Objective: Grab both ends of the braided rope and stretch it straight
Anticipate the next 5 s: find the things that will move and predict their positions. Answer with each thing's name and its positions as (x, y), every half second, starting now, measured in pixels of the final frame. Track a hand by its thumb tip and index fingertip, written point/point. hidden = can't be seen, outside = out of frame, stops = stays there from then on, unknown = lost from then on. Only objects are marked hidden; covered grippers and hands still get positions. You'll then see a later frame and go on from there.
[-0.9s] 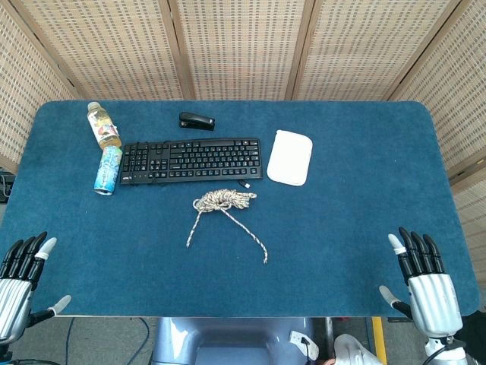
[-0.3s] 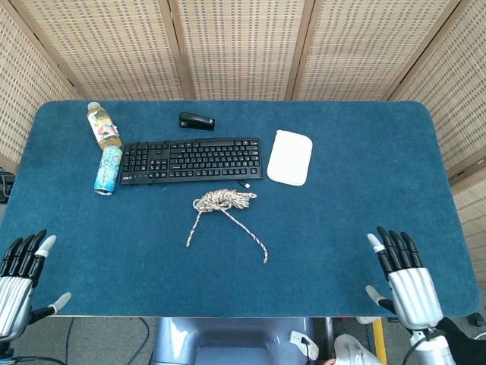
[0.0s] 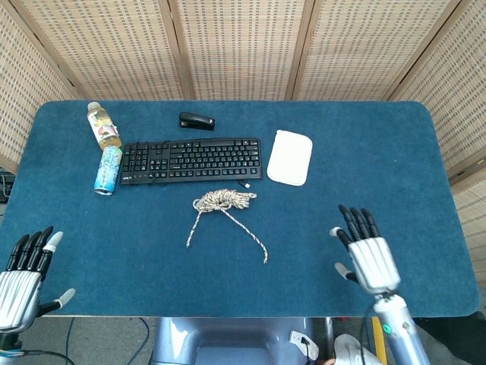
left robot hand: (74, 290)/(62, 233) (77, 284)/(67, 227) (79, 283)/(69, 227) (80, 283)/(71, 227) (81, 283)/(73, 227) (82, 283)/(74, 227) (83, 284)/(74, 227) (83, 284)/(75, 227) (94, 274)/(94, 220) (131, 246)/(147, 222) (178, 243)/(186, 234)
right robot hand: (336, 265)/(332, 232) (278, 258)/(273, 232) (265, 258)/(260, 236) (264, 254)/(260, 236) (266, 248)/(263, 236) (269, 242)/(266, 235) (269, 240)/(266, 235) (267, 240)/(264, 235) (266, 238)/(263, 233) stops

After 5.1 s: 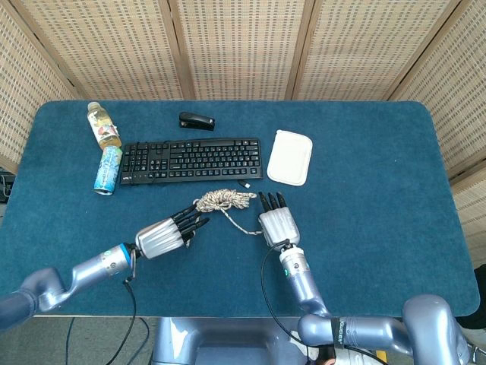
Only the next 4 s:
braided rope: (226, 206) (226, 205) (227, 205) (226, 205) (226, 203) (214, 204) (209, 210) stops
left robot hand: (187, 244)/(192, 236) (191, 240)/(194, 237) (193, 242)/(197, 239) (191, 240)/(195, 237) (166, 229)/(173, 226) (107, 216)/(113, 213) (92, 217)/(99, 214) (79, 225)/(89, 189) (67, 247)/(54, 194)
right robot hand: (267, 234)/(263, 230) (270, 232)/(267, 227) (271, 232)/(268, 227) (272, 231)/(269, 226) (288, 220)/(284, 215) (323, 203)/(319, 199) (332, 203)/(328, 199) (326, 214)/(321, 174) (347, 237)/(343, 189)

